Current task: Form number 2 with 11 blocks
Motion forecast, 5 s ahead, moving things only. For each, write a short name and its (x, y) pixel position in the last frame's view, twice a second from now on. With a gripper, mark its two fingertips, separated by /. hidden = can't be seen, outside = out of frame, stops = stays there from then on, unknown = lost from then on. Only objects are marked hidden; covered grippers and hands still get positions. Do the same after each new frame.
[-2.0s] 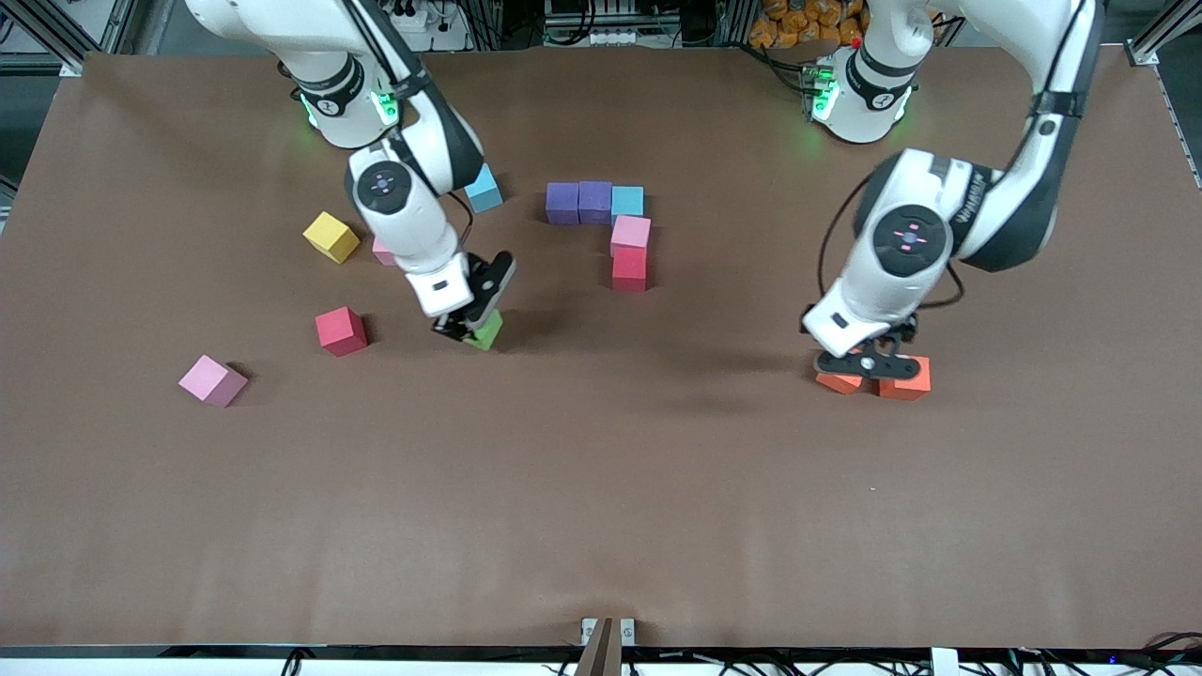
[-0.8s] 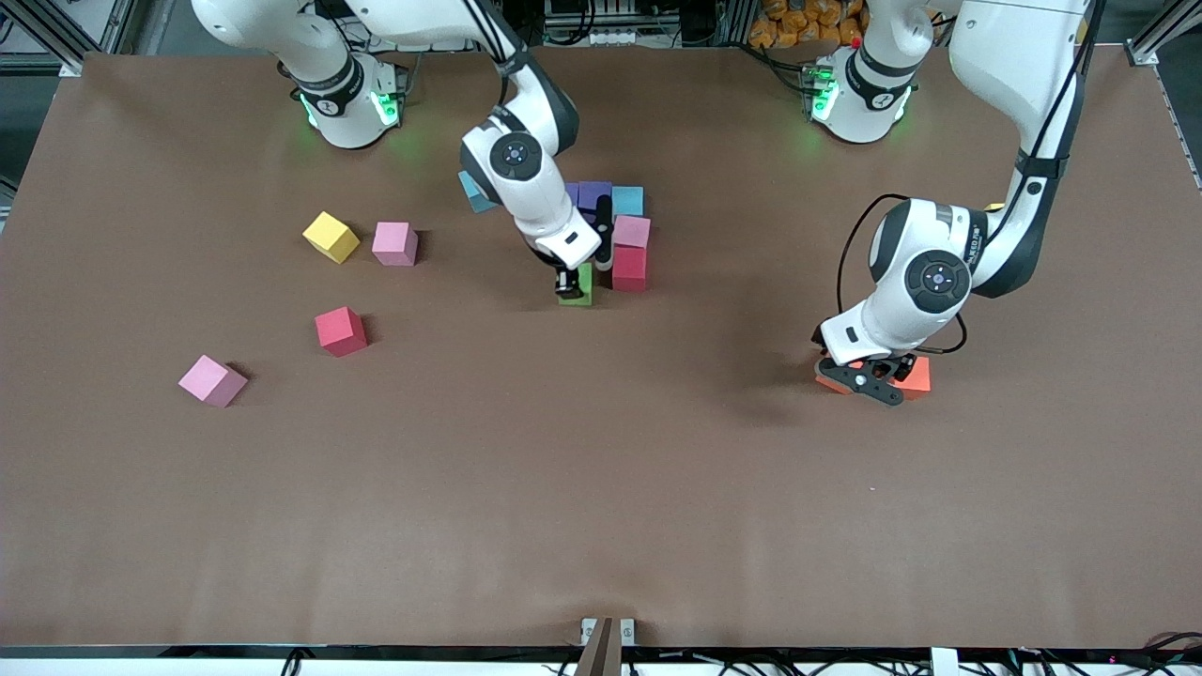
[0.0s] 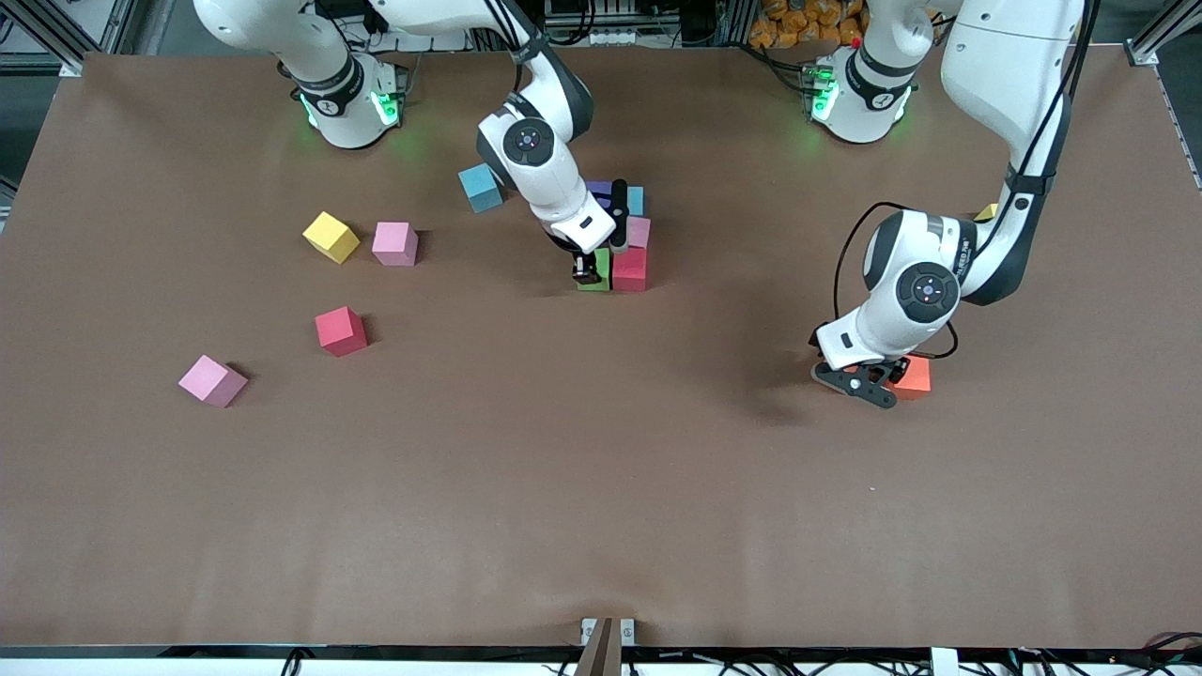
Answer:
orange block: (839, 372) (839, 372) (837, 373) (816, 376) (756, 355) (671, 313) (595, 280) (560, 262) stops
robot's left gripper: (823, 354)/(871, 375) (820, 357)/(867, 377) (827, 366)/(856, 379) (810, 372)/(841, 384) (755, 354)/(786, 359) (656, 311)/(686, 305) (582, 281)/(606, 263) (558, 272)/(571, 246) (547, 267)/(550, 240) (547, 271)/(545, 244) (551, 278)/(549, 252)
robot's right gripper: (596, 280)/(597, 255) (599, 279)/(600, 255) (598, 286)/(599, 245) (592, 271)/(593, 226) (484, 304)/(505, 255) (316, 345)/(362, 308) (206, 358)/(258, 335) (260, 359)/(310, 345) (306, 354)/(352, 345) (320, 351)/(365, 343) (321, 346)/(366, 336)

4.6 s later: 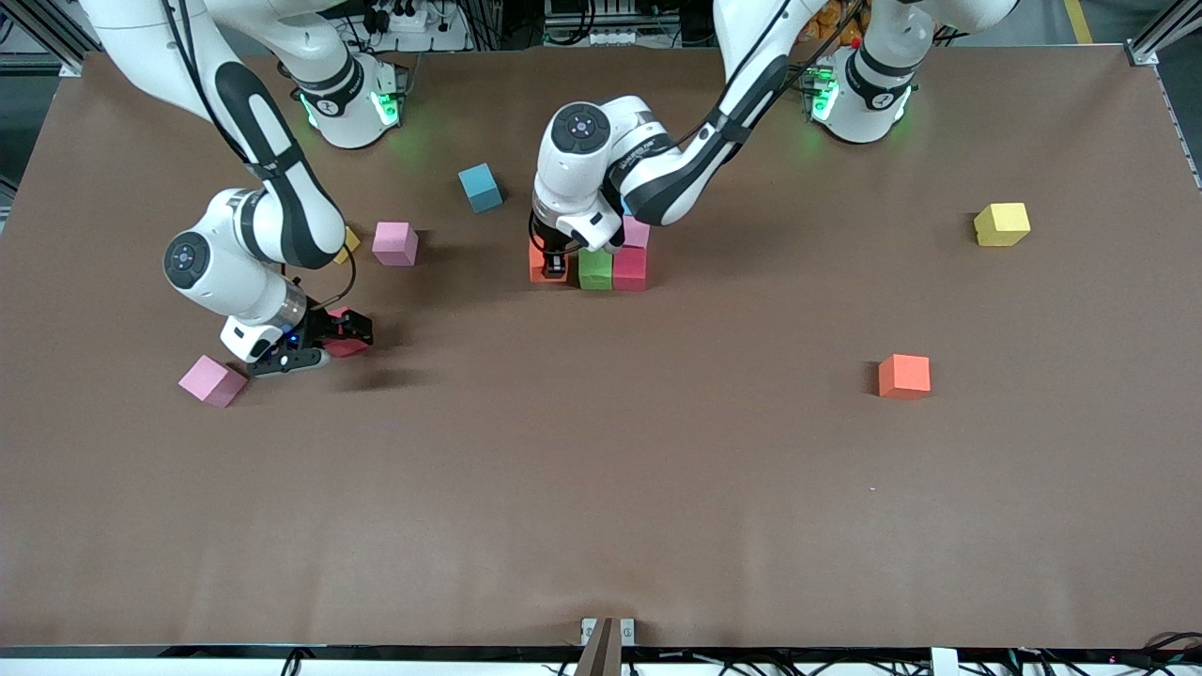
red block: (342, 332) (344, 334) (346, 335) (361, 339) (390, 345) (427, 343) (458, 338) (467, 336) (485, 331) (514, 325) (539, 318)
robot's left gripper: (548, 272)/(546, 246) (554, 279)/(553, 253) (559, 271)/(559, 246) (560, 271)/(561, 247) (562, 274)/(563, 248) (562, 280)/(563, 238) (550, 276)/(553, 234) (561, 255)/(573, 212) (615, 291)/(642, 250) (696, 334)/(736, 299) (803, 357)/(856, 333)
robot's right gripper: (324, 349)/(368, 340) (321, 344)/(365, 334) (330, 341)/(362, 333) (335, 349)/(363, 340) (368, 356)/(397, 349) (417, 343)/(446, 341) (449, 338)/(478, 339) (449, 339)/(477, 341) (489, 329)/(518, 332) (511, 324)/(540, 329) (526, 319)/(555, 324)

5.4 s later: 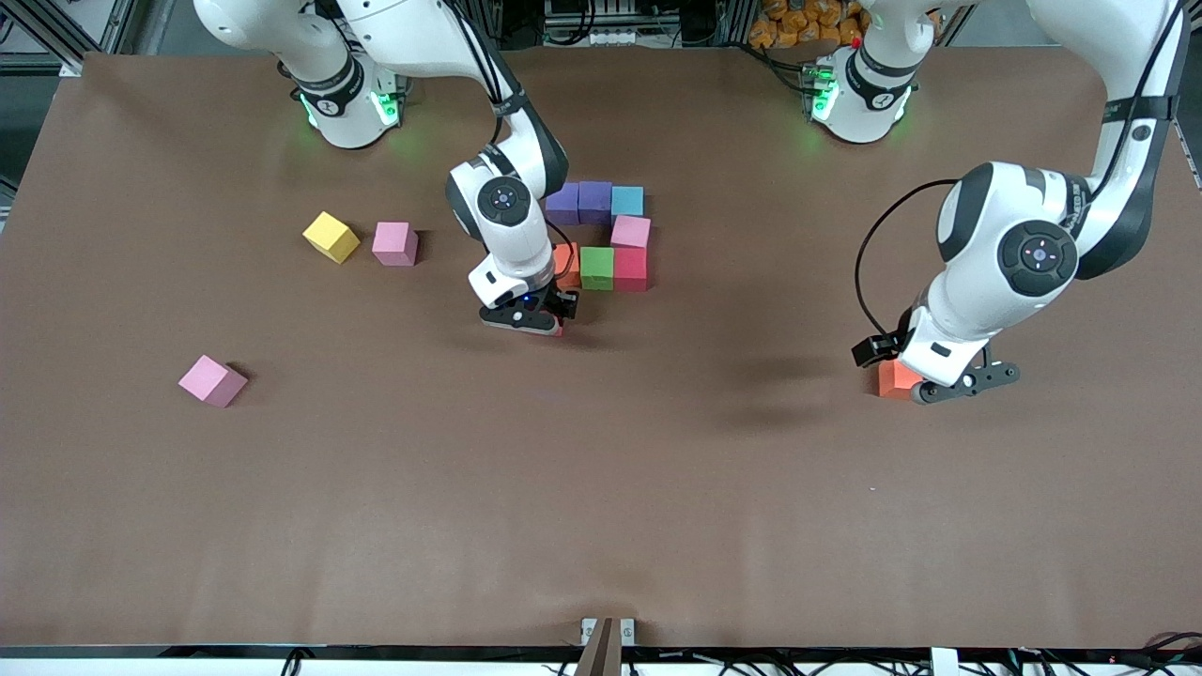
orange block: (903, 376) (903, 376) (903, 376) (904, 376) (904, 383) (898, 399) (892, 415) (873, 419) (846, 415) (818, 412) (752, 403)
robot's left gripper: (866, 363)/(921, 348) (887, 368)/(941, 364) (892, 369)/(944, 368) (886, 373)/(936, 373) (894, 380)/(926, 381) (879, 404)/(912, 406) (878, 412)/(912, 415) (879, 412)/(913, 415) (872, 410)/(906, 413) (820, 406)/(854, 405) (722, 385)/(756, 382)
robot's right gripper: (531, 317)/(560, 322) (539, 312)/(568, 315) (542, 309)/(572, 312) (543, 308)/(572, 310) (543, 306)/(572, 308) (543, 304)/(572, 305) (536, 296)/(575, 301) (539, 291)/(584, 299) (540, 290)/(585, 299) (509, 309)/(557, 316) (372, 336)/(424, 341)

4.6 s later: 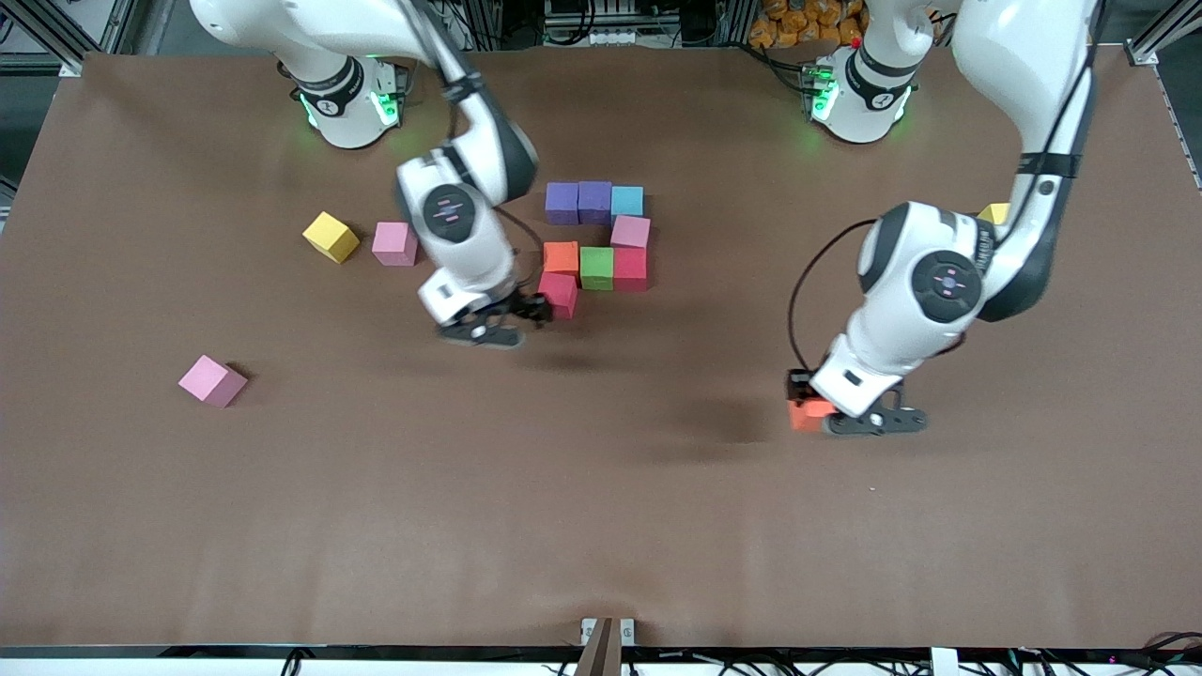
orange block: (811, 411) (732, 400) (656, 387) (614, 371) (583, 353) (568, 343) (558, 334) stops
robot's left gripper: (796, 401)/(831, 400) (699, 384)/(733, 381) (639, 380)/(671, 378) (598, 365)/(630, 365) (564, 350)/(595, 350) (549, 345)/(580, 346) (541, 334)/(571, 336) (541, 333)/(570, 335) (542, 329)/(572, 330) stops
robot's right gripper: (484, 320)/(533, 325) (340, 340)/(392, 345) (229, 336)/(279, 337) (195, 355)/(239, 327) (161, 391)/(199, 350) (185, 392)/(220, 353) (189, 403)/(225, 364) (201, 403)/(227, 374) (200, 408)/(223, 383) (205, 409)/(228, 384) (213, 408)/(238, 383)

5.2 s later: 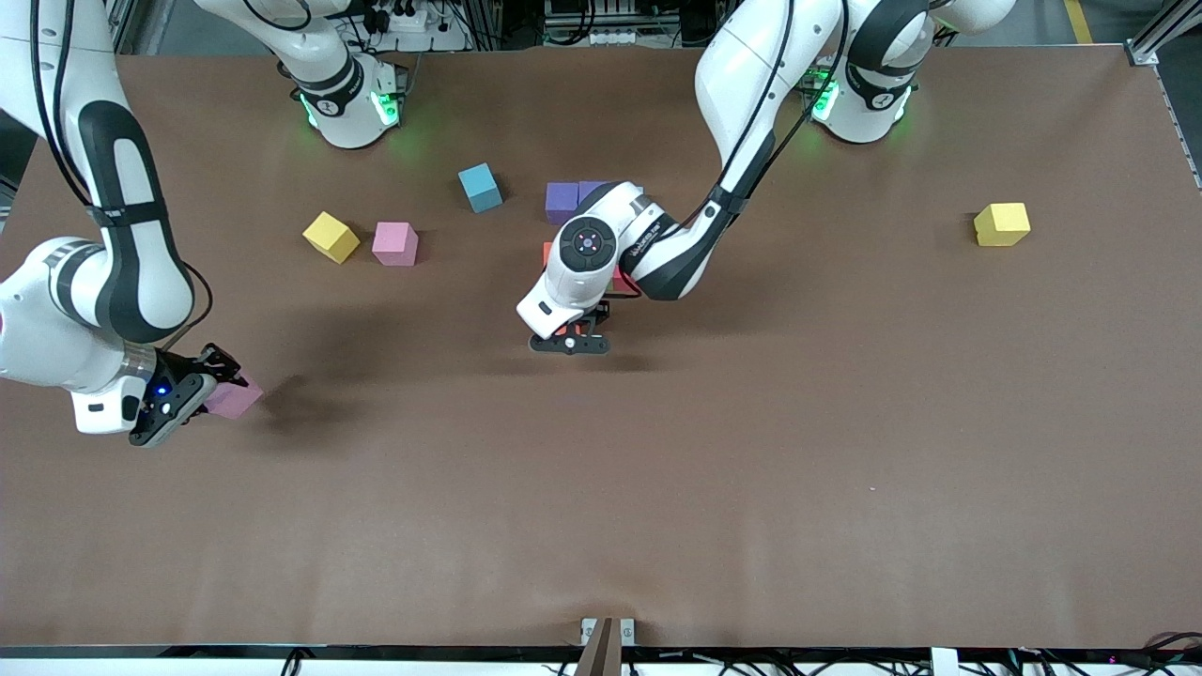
pink block: (231, 394) (246, 392) (263, 386) (278, 379) (286, 376) (320, 374) hidden hidden hidden (605, 325) (603, 324)
robot's left gripper: (546, 322)/(575, 323) (545, 322)/(574, 324) (545, 322)/(574, 324) (542, 320)/(576, 323) (533, 319)/(581, 323) (540, 321)/(596, 324) (674, 333)/(738, 329) (832, 316)/(894, 318) (909, 290)/(968, 290) (969, 267)/(1020, 259) (998, 237)/(1049, 234)
robot's right gripper: (217, 408)/(242, 384) (226, 406)/(251, 381) (249, 400)/(274, 376) (264, 392)/(290, 369) (272, 390)/(298, 367) (296, 388)/(322, 364) (398, 382)/(420, 354) (495, 401)/(511, 370) (590, 378)/(599, 347) (619, 339)/(623, 309) (610, 336)/(612, 307)

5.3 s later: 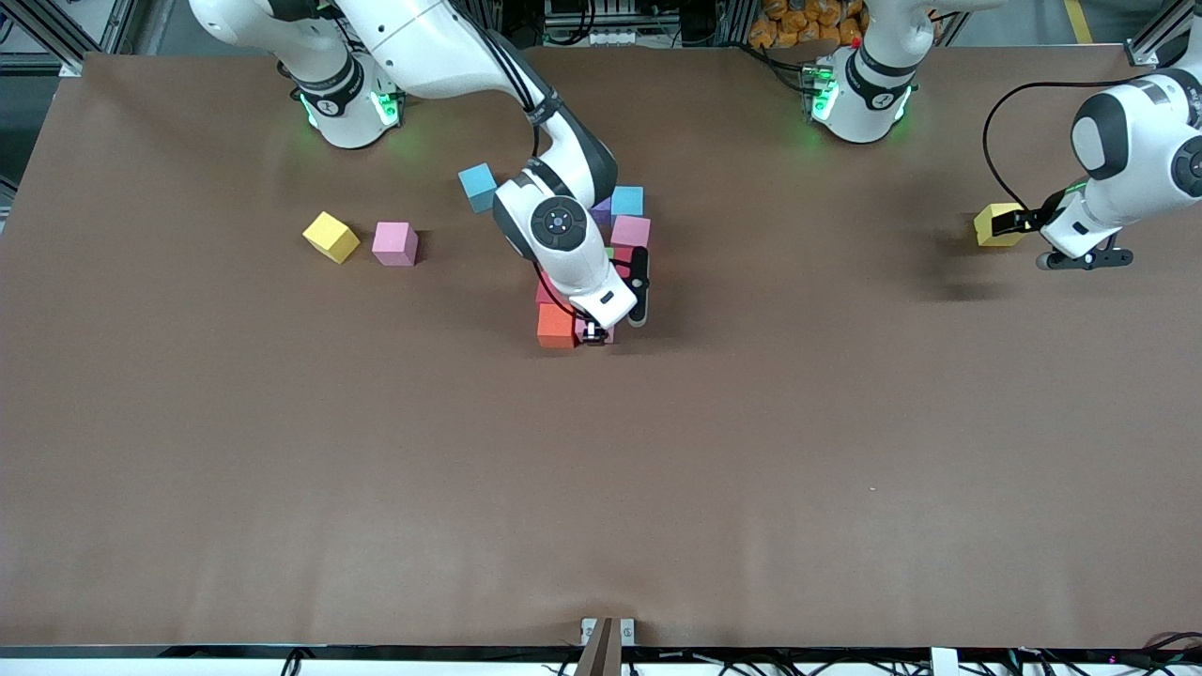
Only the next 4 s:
yellow block: (1001, 223) (1001, 223) (1002, 224) (1003, 225) (1005, 225) (998, 257) (948, 294) (861, 322) (774, 329)
robot's left gripper: (996, 232)/(1046, 229) (991, 229)/(1039, 226) (991, 225)/(1039, 222) (988, 220)/(1036, 218) (990, 220)/(1027, 218) (996, 244)/(1028, 242) (940, 297)/(971, 294) (849, 323)/(877, 312) (757, 337)/(780, 316)
robot's right gripper: (602, 336)/(604, 307) (597, 339)/(599, 311) (597, 341)/(598, 313) (593, 345)/(594, 317) (591, 346)/(593, 319) (590, 350)/(592, 313) (586, 354)/(589, 309) (561, 345)/(567, 296) (394, 346)/(434, 296)

